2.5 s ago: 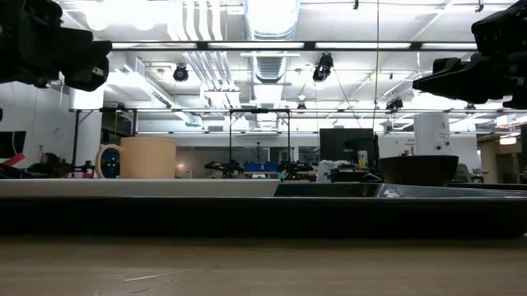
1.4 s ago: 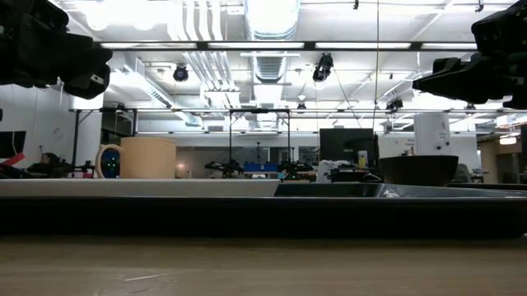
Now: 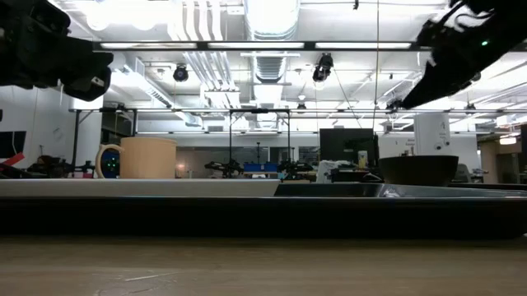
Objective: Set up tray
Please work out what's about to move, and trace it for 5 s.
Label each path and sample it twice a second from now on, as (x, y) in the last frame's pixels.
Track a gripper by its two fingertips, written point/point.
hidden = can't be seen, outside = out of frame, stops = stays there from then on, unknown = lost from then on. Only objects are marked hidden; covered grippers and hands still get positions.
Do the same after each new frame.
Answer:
dark green bowl: (418, 172) (418, 172) (418, 172) (419, 172) (402, 160) (361, 128) (319, 118) (255, 123) (189, 134) (152, 140) (155, 141)
robot's left gripper: (110, 64)/(98, 57) (111, 75)/(99, 69) (112, 92)/(99, 86) (111, 108)/(98, 104) (109, 120)/(97, 117) (109, 124)/(96, 120) stops
robot's right gripper: (400, 107)/(403, 109) (391, 140)/(398, 138) (399, 164)/(405, 161) (401, 167)/(405, 163) (397, 160)/(397, 160) (358, 117)/(358, 117) (338, 105)/(338, 105) (285, 107)/(285, 107) (213, 116)/(213, 116) (196, 115)/(196, 115) (195, 119)/(195, 119)

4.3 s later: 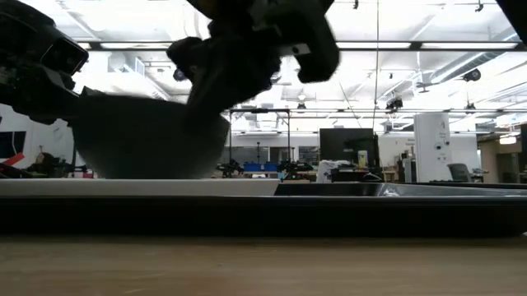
dark green bowl: (150, 141) (156, 138) (153, 145) (151, 152) stops
robot's right gripper: (192, 119)/(192, 119) (197, 117)/(197, 117) (192, 118)/(189, 118) (209, 125)/(196, 123) (272, 86)/(255, 95) (407, 116)/(382, 126) (470, 65)/(444, 85) outside outside outside outside

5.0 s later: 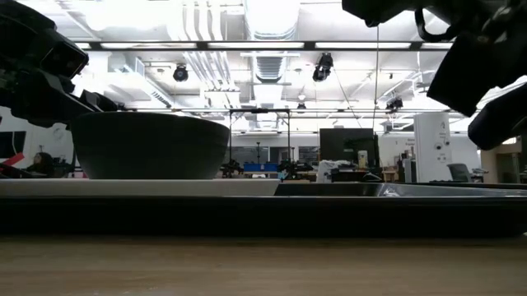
grey striped cloth napkin: hidden hidden (489, 161) (413, 166) (413, 176) (404, 174) (411, 181) (416, 187) (412, 188) (406, 192) (405, 192)
robot's right gripper: outside outside outside (398, 115)/(398, 115) (359, 136)/(359, 136) (363, 150)/(363, 150) (373, 160)/(373, 160) (390, 179)/(390, 179) (380, 184)/(384, 185) (365, 151)/(371, 154) (386, 140)/(374, 138)

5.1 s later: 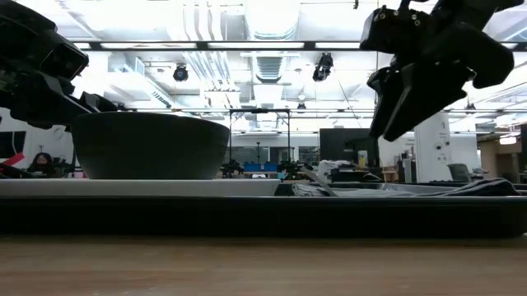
robot's right gripper: (385, 139)/(371, 138) (367, 165)/(351, 163) (366, 208)/(353, 205) (351, 192)/(343, 192) (334, 142)/(328, 145) (368, 144)/(360, 146) (393, 127)/(387, 132) (421, 133)/(416, 139) (430, 138)/(426, 142) (441, 150)/(440, 152) (456, 165)/(459, 163)

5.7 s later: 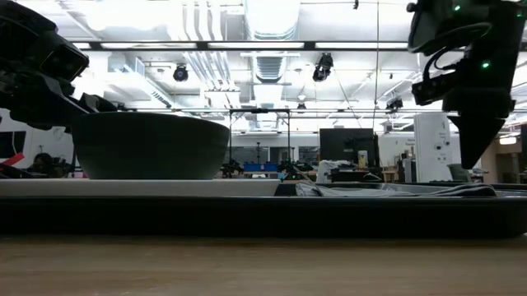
clear plastic fork: hidden hidden hidden hidden hidden (463, 186) (444, 156) (456, 141) (449, 123) (382, 125) (367, 143)
robot's right gripper: (466, 168)/(468, 166) (442, 170)/(446, 169) (446, 189)/(448, 187) (441, 202)/(444, 199) (436, 201)/(438, 200) (438, 194)/(438, 194) (410, 161)/(410, 161) (414, 154)/(414, 154) (410, 143)/(410, 143) (347, 145)/(347, 145) (334, 161)/(334, 162)

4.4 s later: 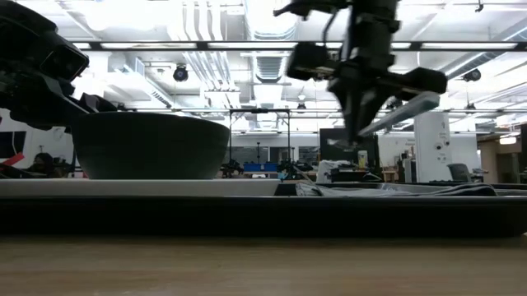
clear plastic fork: (385, 123) (366, 141) (373, 157) (371, 170) (369, 183) (368, 193) stops
robot's right gripper: (354, 143)/(355, 143) (336, 160)/(336, 160) (346, 167)/(346, 167) (355, 183)/(356, 183) (352, 203)/(352, 203) (343, 202)/(354, 203) (341, 199)/(358, 200) (341, 195)/(355, 196) (342, 181)/(358, 182) (328, 152)/(341, 154) (338, 142)/(348, 143)

